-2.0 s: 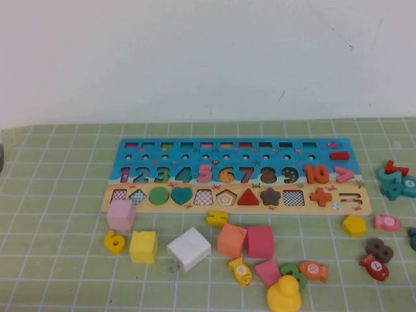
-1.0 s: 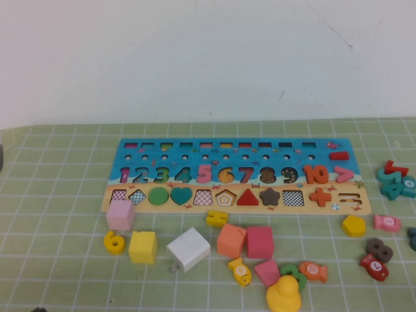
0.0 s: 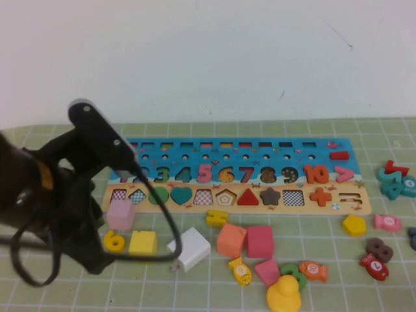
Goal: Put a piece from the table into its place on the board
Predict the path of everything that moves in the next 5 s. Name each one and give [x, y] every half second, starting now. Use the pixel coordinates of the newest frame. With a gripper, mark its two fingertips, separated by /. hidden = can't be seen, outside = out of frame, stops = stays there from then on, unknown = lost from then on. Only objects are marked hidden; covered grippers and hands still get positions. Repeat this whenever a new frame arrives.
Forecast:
yellow number six: [114, 242] [114, 242] [114, 242] [114, 242] hidden hidden hidden hidden [160, 151] [196, 158] [227, 166]
yellow cube: [144, 247] [144, 247] [144, 247] [144, 247] [148, 246] [151, 287] stops
robot's left gripper: [89, 220]/[89, 220] [83, 223]/[98, 235] [87, 224]/[110, 243] [97, 225]/[118, 245] [100, 227]/[118, 248] [103, 235]/[121, 256] [104, 237]/[117, 252] [97, 181]/[109, 199] [153, 145]/[162, 164] [215, 106]/[223, 125] [231, 157]/[229, 176]

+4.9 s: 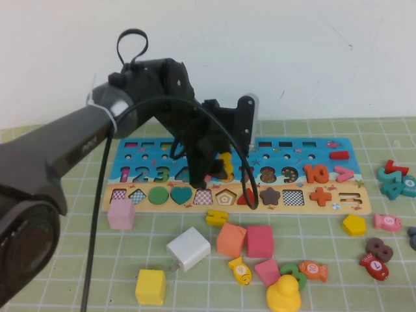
yellow number six: [225, 164] [229, 174] [229, 166] [229, 166] [229, 166] [227, 169] [226, 173] stops
robot's left gripper: [225, 156]/[223, 175] [230, 168]/[229, 187] [231, 159]/[230, 177] [230, 158]/[231, 177] [230, 159]/[231, 178] [226, 157]/[228, 181] [227, 143]/[229, 167] [218, 126]/[219, 126] [151, 135]/[151, 136] [80, 195]/[81, 195] outside

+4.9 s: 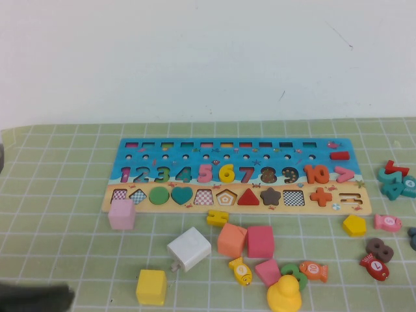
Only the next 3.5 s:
robot's left gripper: [64, 290]/[64, 290] outside [30, 307]/[30, 307] outside outside stops

